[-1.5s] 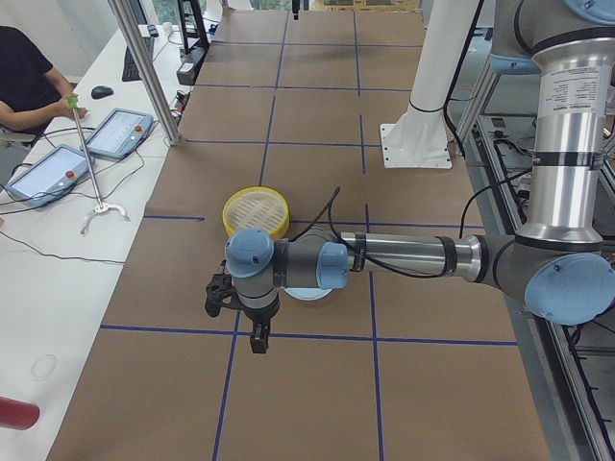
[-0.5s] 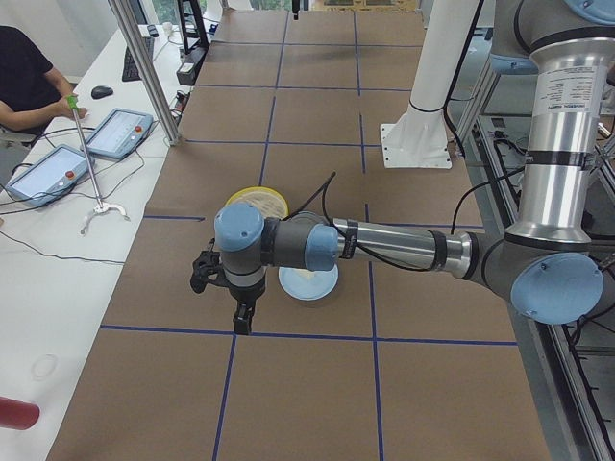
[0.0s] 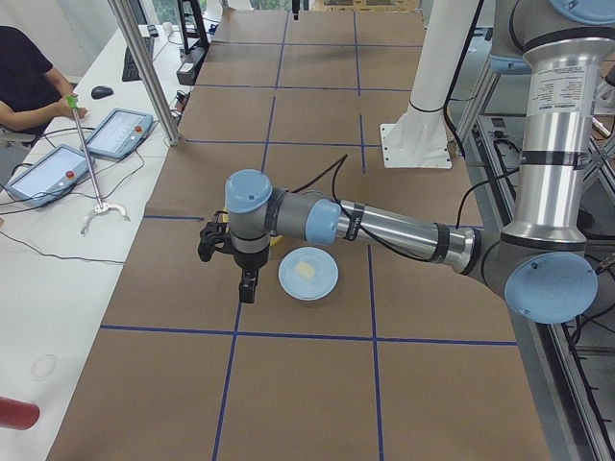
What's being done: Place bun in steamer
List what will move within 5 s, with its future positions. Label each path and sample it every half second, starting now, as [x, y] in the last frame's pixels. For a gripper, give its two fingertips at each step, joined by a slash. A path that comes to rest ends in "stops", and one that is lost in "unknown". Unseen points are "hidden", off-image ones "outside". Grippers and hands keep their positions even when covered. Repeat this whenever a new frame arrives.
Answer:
pale round bun: [305, 270] [305, 270] [305, 270] [305, 270] [305, 270] [305, 270] [305, 270] [304, 267] [299, 254] [294, 240] [278, 221]
left gripper: [246, 303]/[249, 295] [265, 295]/[267, 286] [284, 288]/[285, 277] [303, 281]/[304, 268] [303, 280]/[304, 268] [304, 278]/[304, 269] [305, 277]/[305, 269] [304, 274]/[304, 266] [300, 259]/[300, 252] [295, 245]/[295, 237] [279, 225]/[279, 218]

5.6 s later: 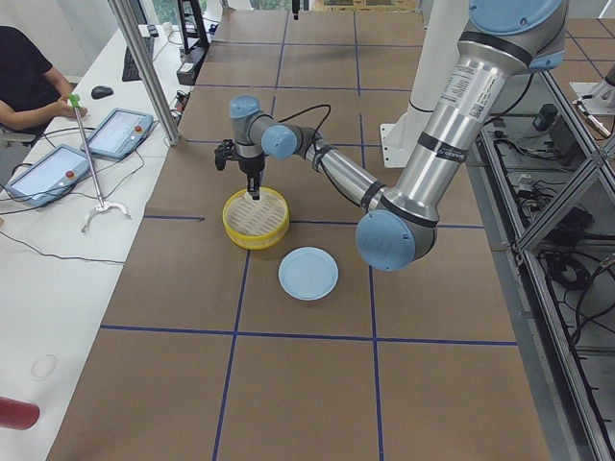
pale round bun: [254, 196] [255, 203] [257, 209] [258, 214] stops
left gripper: [256, 200]/[254, 193] [256, 206]/[254, 199] [256, 213]/[254, 206] [253, 221]/[251, 213] [241, 233]/[237, 225] [229, 244]/[223, 237] [228, 269]/[224, 261] [238, 304]/[237, 296] [248, 339]/[251, 331] [253, 355]/[257, 347] [253, 355]/[257, 347]

